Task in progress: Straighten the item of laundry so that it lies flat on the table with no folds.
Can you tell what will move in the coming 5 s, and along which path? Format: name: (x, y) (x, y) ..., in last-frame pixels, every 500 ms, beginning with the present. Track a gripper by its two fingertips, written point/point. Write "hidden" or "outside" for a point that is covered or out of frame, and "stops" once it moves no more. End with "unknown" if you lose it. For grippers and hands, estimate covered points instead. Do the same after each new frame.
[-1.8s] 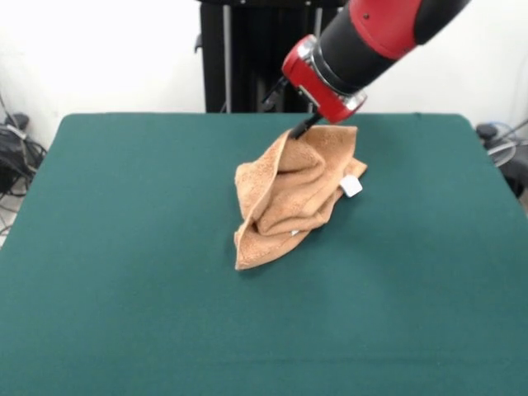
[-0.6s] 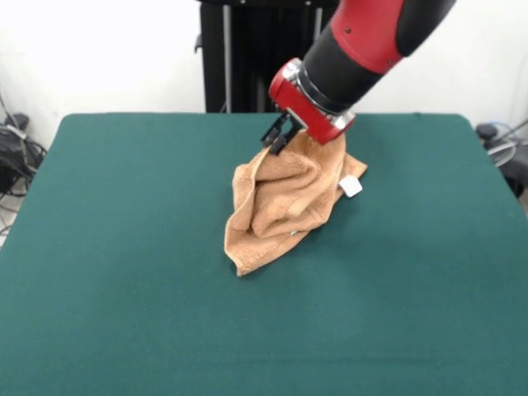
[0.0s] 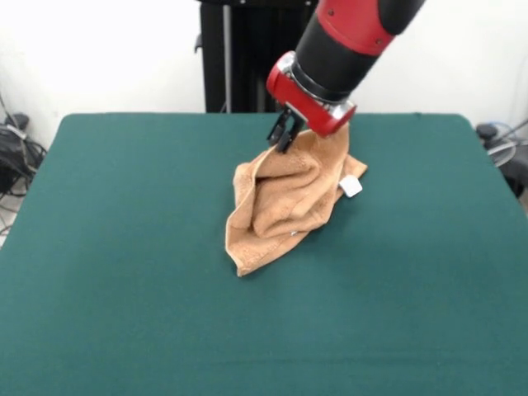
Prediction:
orange towel: (288, 195) (298, 181) (311, 164) (325, 143) (336, 126) (340, 92) (334, 82) (326, 76) (316, 68) (313, 56) (309, 81)
gripper: (274, 148)/(274, 148) (287, 137)/(287, 137) (300, 100)/(300, 100) (308, 74)/(308, 74) (312, 57)/(312, 57) (314, 20)/(314, 20) outside outside outside outside outside

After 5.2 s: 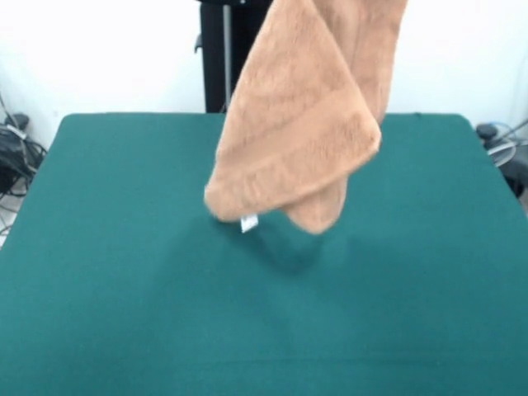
orange towel: (304, 99) (275, 163) (267, 170) (268, 160) (265, 148) (271, 106) (265, 64) (260, 58) (245, 64) (242, 125) (246, 161)
gripper: outside (277, 34)/(277, 34) (280, 44)/(280, 44) (279, 31)/(279, 31) (267, 18)/(267, 18) outside outside outside outside outside (237, 62)/(237, 62)

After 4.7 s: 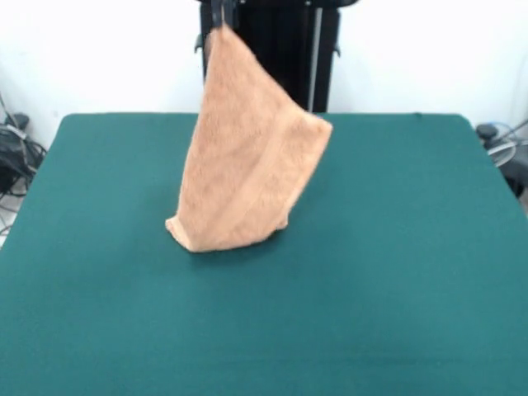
orange towel: (241, 150) (250, 167) (270, 167) (276, 126) (278, 95) (274, 100) (270, 105) (268, 109) (254, 136) (246, 149) (248, 153)
gripper: (227, 27)/(227, 27) (259, 70)/(259, 70) (297, 55)/(297, 55) (297, 0)/(297, 0) outside outside outside outside (221, 35)/(221, 35) (199, 75)/(199, 75) (218, 74)/(218, 74)

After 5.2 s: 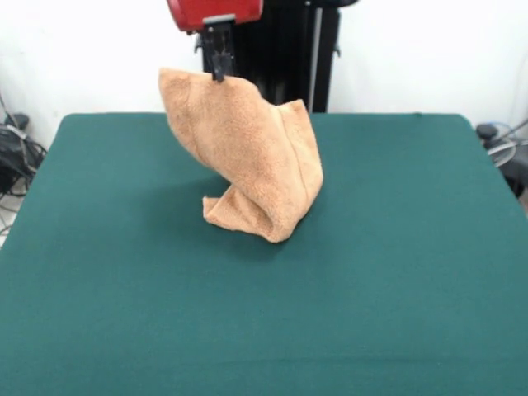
orange towel: (252, 154) (257, 144) (254, 135) (237, 117) (231, 120) (255, 138) (295, 117) (374, 66) (455, 45) (460, 77) (424, 94)
gripper: (230, 78)/(230, 78) (247, 64)/(247, 64) (244, 25)/(244, 25) outside outside outside outside outside outside outside outside

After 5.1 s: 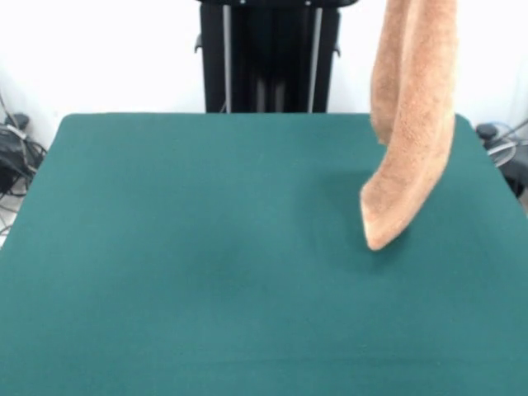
orange towel: (413, 99) (413, 110) (411, 114) (415, 121) (410, 131) (396, 132) (382, 133) (367, 134) (360, 138) (347, 137) (319, 134)
gripper: outside outside outside outside outside (409, 8)/(409, 8) (385, 10)/(385, 10) (371, 12)/(371, 12) (361, 25)/(361, 25) (343, 24)/(343, 24) (319, 12)/(319, 12)

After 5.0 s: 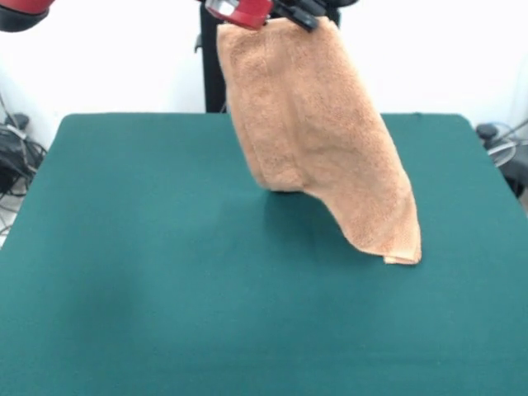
orange towel: (322, 134) (297, 134) (252, 122) (200, 103) (164, 81) (156, 54) (142, 29) (140, 12) (128, 8) (155, 30) (189, 68)
gripper: (322, 14)/(322, 14) (299, 4)/(299, 4) outside outside outside outside outside outside outside outside outside

